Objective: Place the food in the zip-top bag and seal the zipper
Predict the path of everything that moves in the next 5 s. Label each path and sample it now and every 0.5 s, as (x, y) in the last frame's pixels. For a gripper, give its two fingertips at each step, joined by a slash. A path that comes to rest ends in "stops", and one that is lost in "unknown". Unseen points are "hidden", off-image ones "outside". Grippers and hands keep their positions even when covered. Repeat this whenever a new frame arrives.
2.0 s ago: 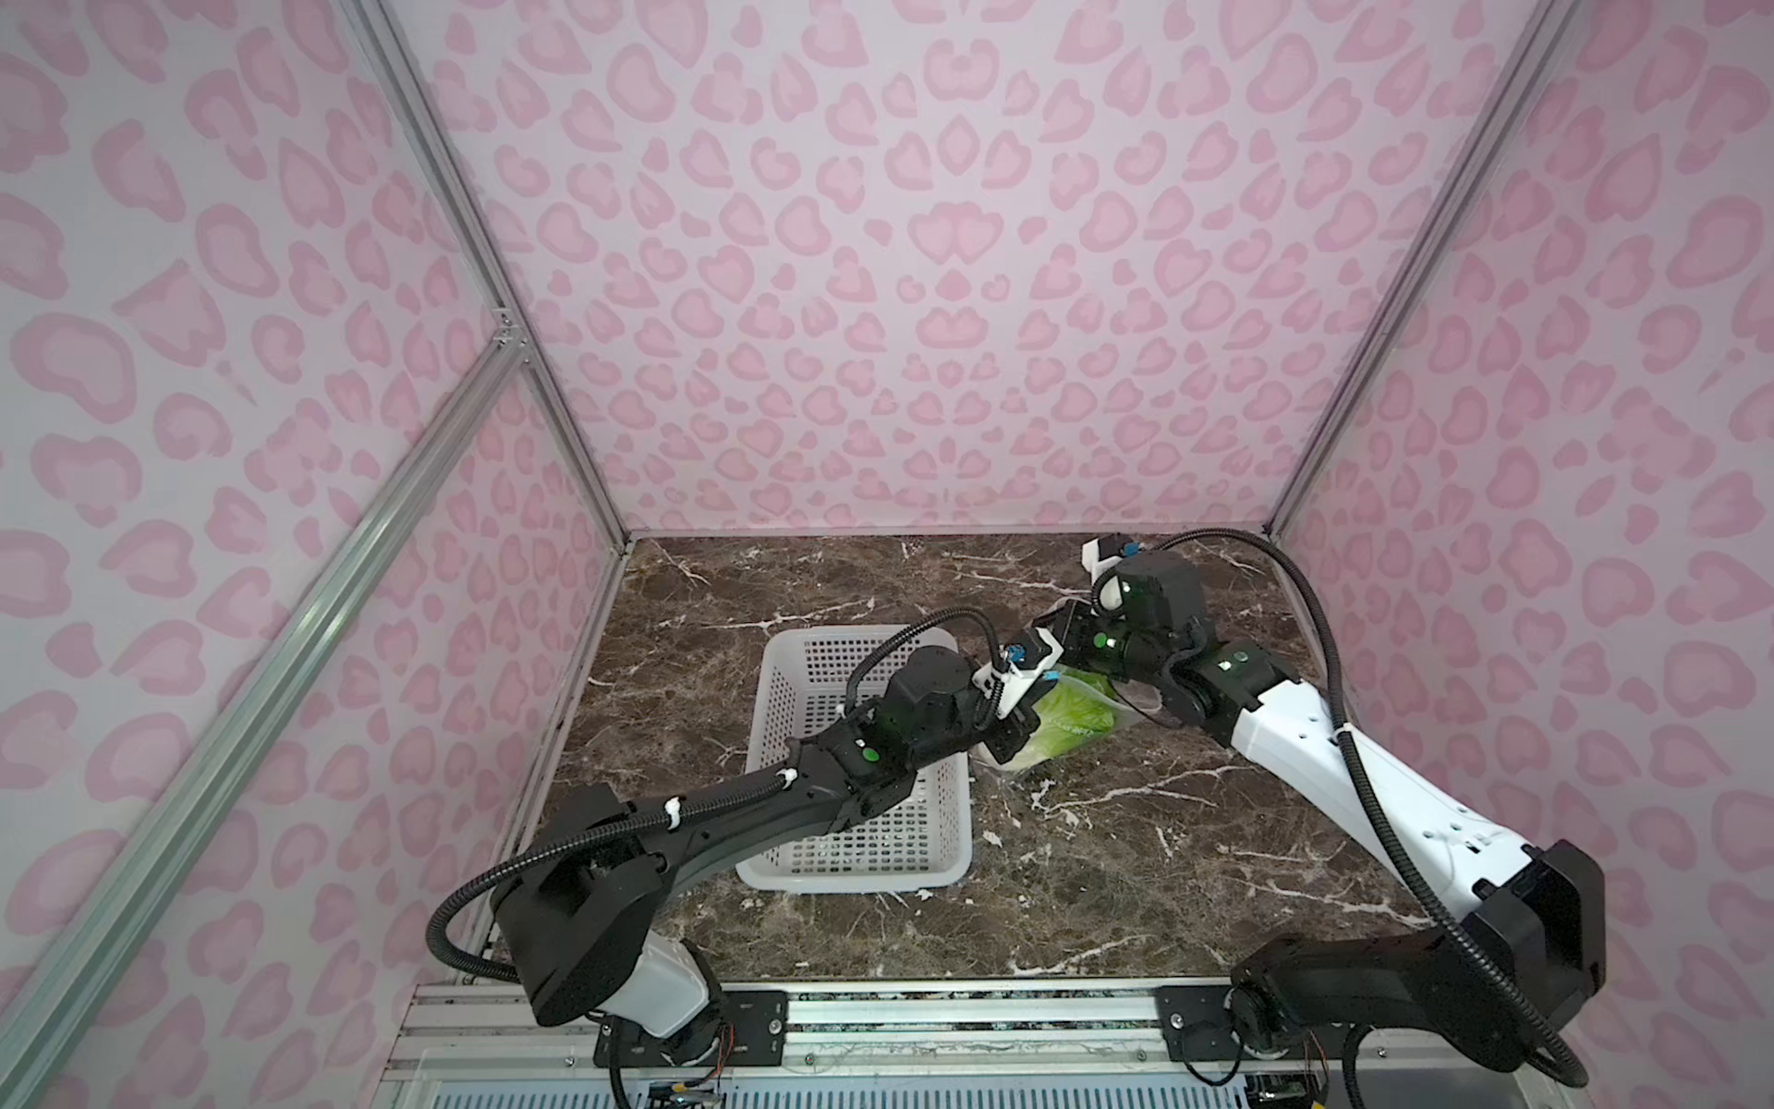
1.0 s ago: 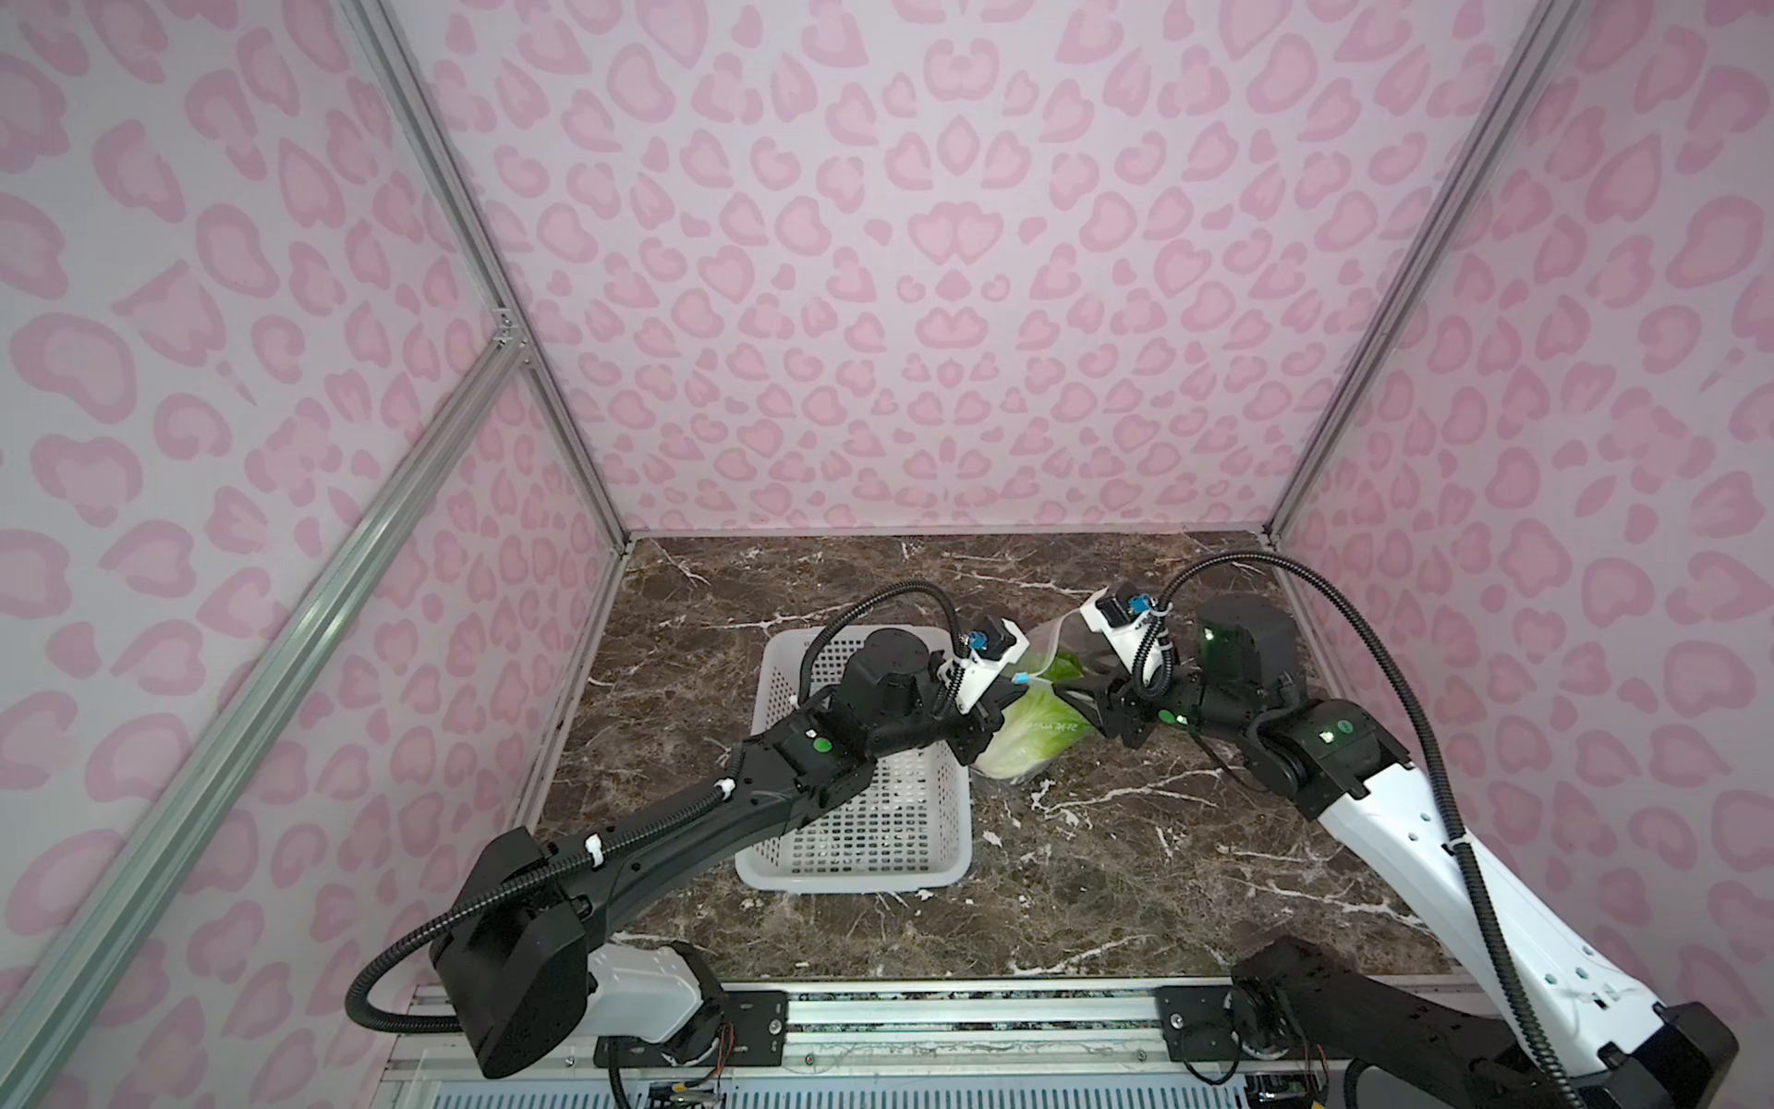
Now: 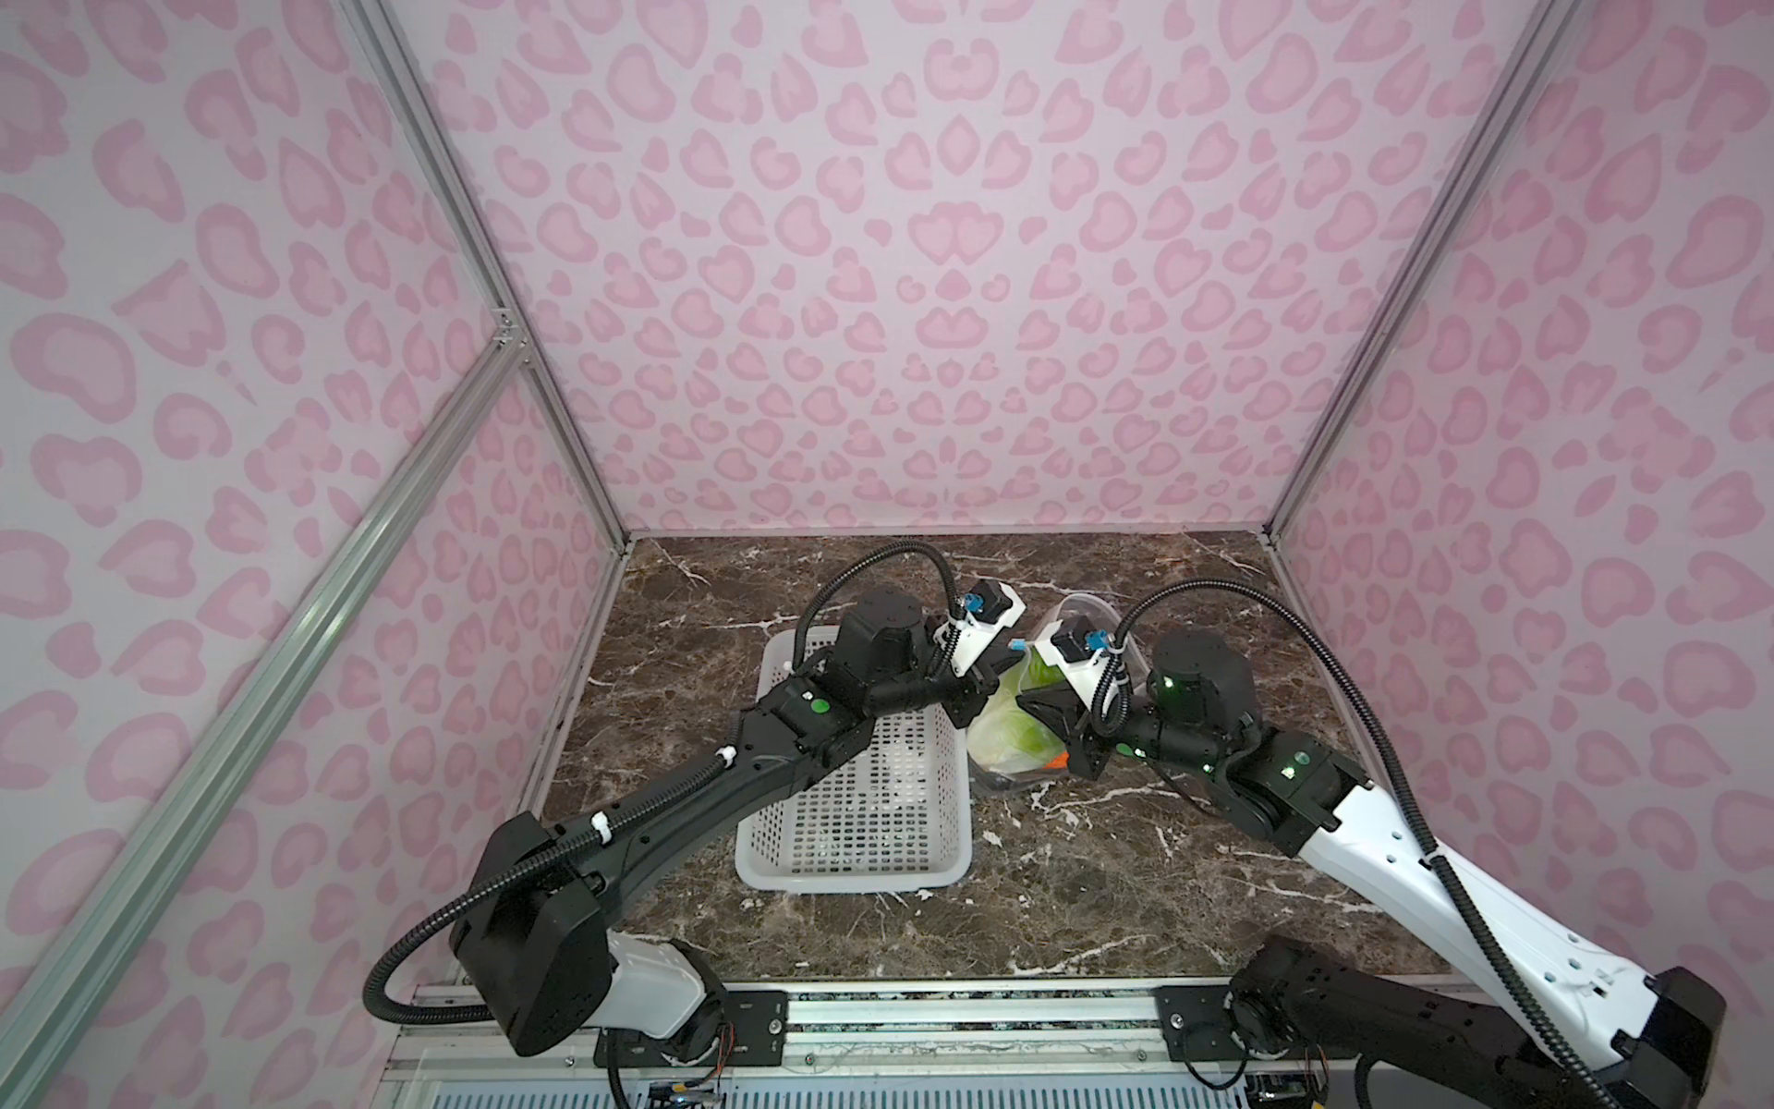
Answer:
clear zip-top bag with vegetables: (1042, 699) (1045, 718) (1047, 738) (1047, 743) (1046, 743) (1044, 743) (1034, 740) (1034, 732) (1026, 716) stops
robot's left gripper: (1021, 653)/(1021, 653) (1017, 692)/(1017, 692) (1018, 701)/(1018, 701) (1019, 703)/(1019, 703) (1018, 702)/(1018, 702) (1016, 703)/(1016, 703) (1001, 693)/(1001, 693) (983, 651)/(983, 651) (971, 604)/(971, 604) (954, 593)/(954, 593) (955, 594)/(955, 594)
robot's right gripper: (1017, 702)/(1018, 701) (1037, 693)/(1056, 665) (1016, 690)/(1029, 660) (1012, 699)/(1020, 673) (1012, 692)/(1013, 688) (1014, 694)/(1015, 691) (1035, 693)/(1036, 691) (1061, 693)/(1063, 690) (1087, 703)/(1089, 701) (1104, 723)/(1106, 721) (1108, 726)/(1110, 724)

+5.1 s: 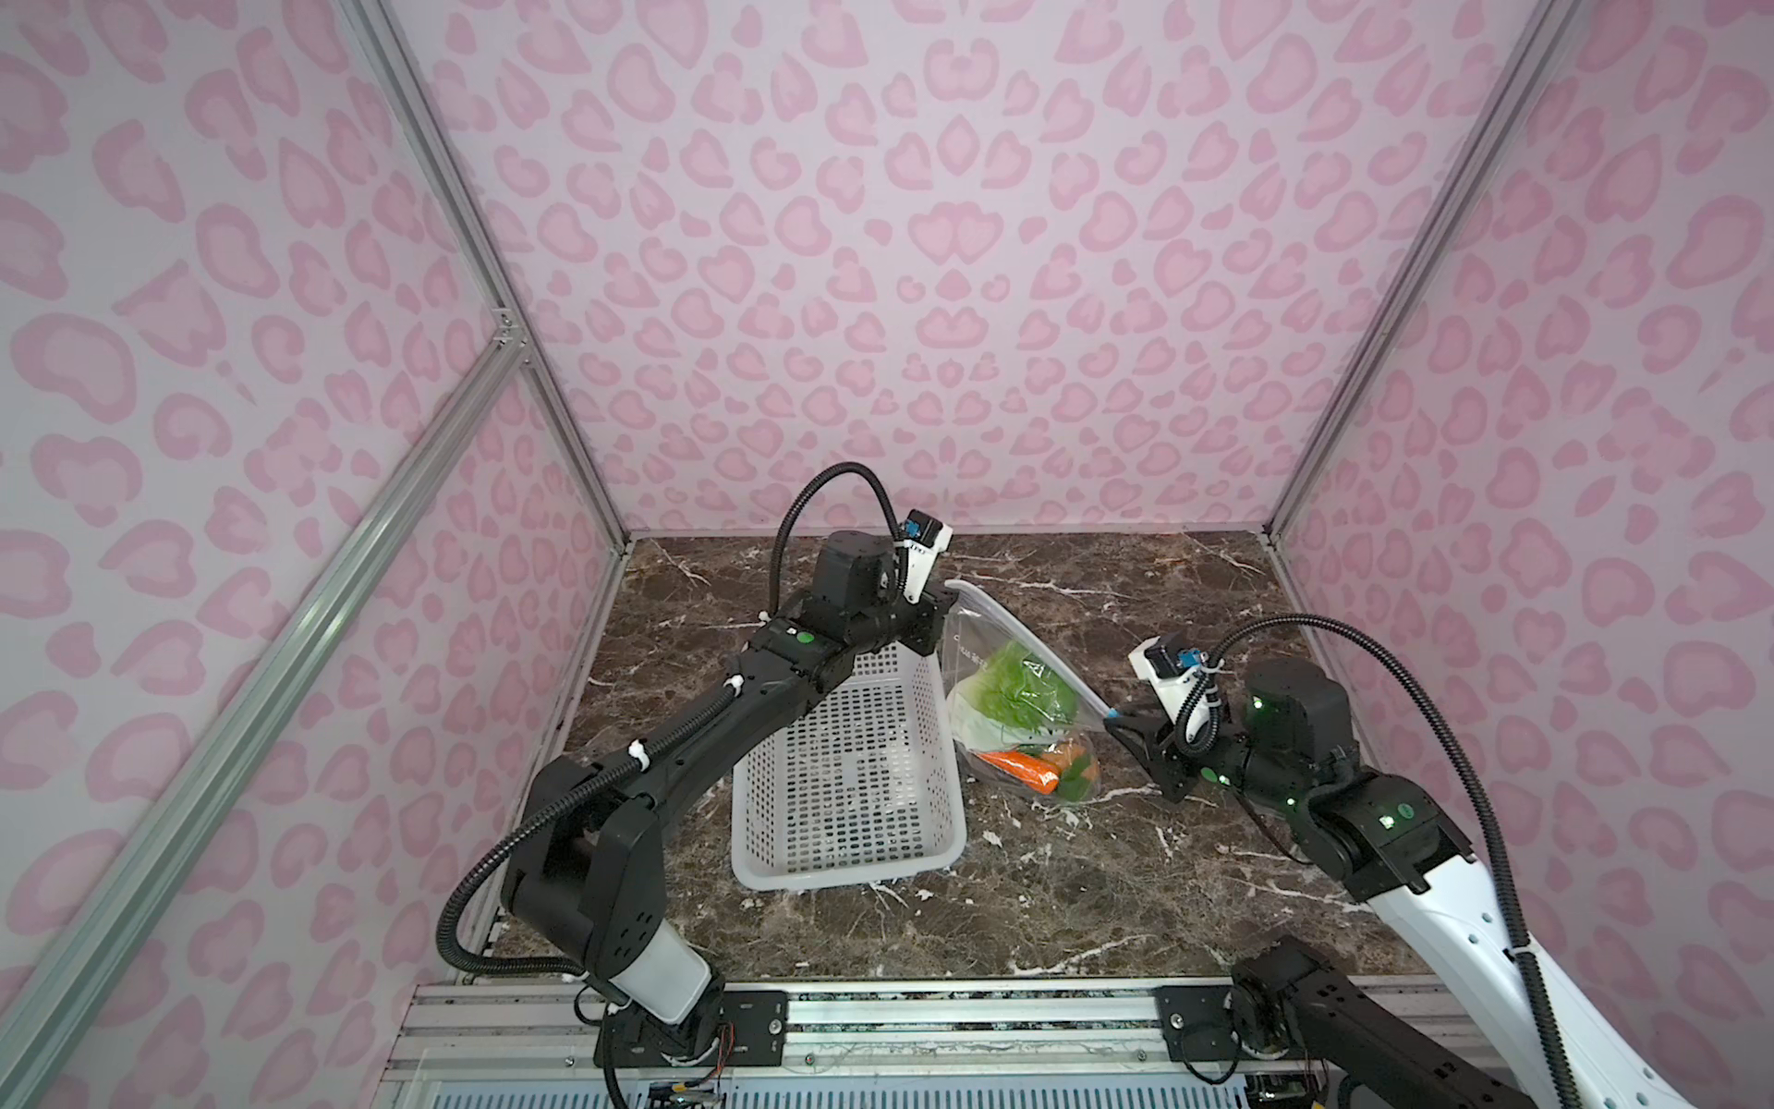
robot's left gripper: (955, 595)/(955, 595) (972, 602)/(972, 602) (975, 614)/(975, 614) (889, 572)/(953, 599) (761, 604)/(833, 607) (660, 670)/(727, 641) (667, 695)/(729, 661) (682, 712)/(743, 679) (756, 710)/(811, 686) (758, 657)/(815, 636) (600, 710)/(661, 666)
robot's right gripper: (1105, 723)/(1120, 710) (1054, 675)/(1099, 642) (1026, 652)/(1029, 649) (1014, 644)/(1015, 643) (1033, 658)/(1034, 658) (1117, 632)/(1117, 632) (1129, 661)/(1132, 662) (1153, 615)/(1216, 618) (1167, 694)/(1237, 700) (1150, 685)/(1217, 684) (1165, 672)/(1234, 676)

